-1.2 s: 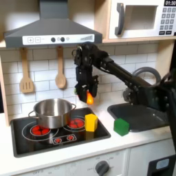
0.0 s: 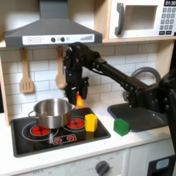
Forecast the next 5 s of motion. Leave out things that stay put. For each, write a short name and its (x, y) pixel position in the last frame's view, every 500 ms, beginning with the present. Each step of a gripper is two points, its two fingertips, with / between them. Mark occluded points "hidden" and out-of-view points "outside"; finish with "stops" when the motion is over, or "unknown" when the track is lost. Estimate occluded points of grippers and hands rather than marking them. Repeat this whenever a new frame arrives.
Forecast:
orange toy carrot: (74, 99) (66, 98) (61, 101) (58, 104) (56, 107) (54, 110) (51, 113) (51, 113) (54, 113) (59, 114) (60, 114)
steel pot: (53, 114) (53, 114) (53, 114) (53, 114) (53, 114) (53, 114) (53, 114) (53, 114) (56, 114) (61, 114) (62, 114)
gripper: (72, 103)/(79, 99) (63, 102)/(70, 98) (58, 106)/(65, 101) (56, 109)/(62, 105) (54, 113)/(60, 109) (53, 113)/(61, 108) (52, 113)/(60, 107) (53, 110)/(61, 104) (58, 116)/(67, 110) (64, 115)/(73, 109) (64, 115)/(73, 109)

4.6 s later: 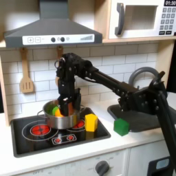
orange toy carrot: (60, 114) (60, 114) (63, 115) (65, 115) (68, 116) (68, 116) (68, 116) (67, 116) stops
steel pot: (62, 114) (62, 114) (66, 115) (68, 116) (69, 117) stops
gripper: (64, 115)/(73, 109) (64, 117)/(73, 111) (68, 120)/(77, 114) (70, 122)/(80, 116) (66, 115)/(76, 109) (66, 109)/(76, 103) (71, 116)/(81, 111) (79, 115)/(89, 109) (86, 118)/(97, 112) (92, 121)/(103, 116) (98, 123)/(109, 117)

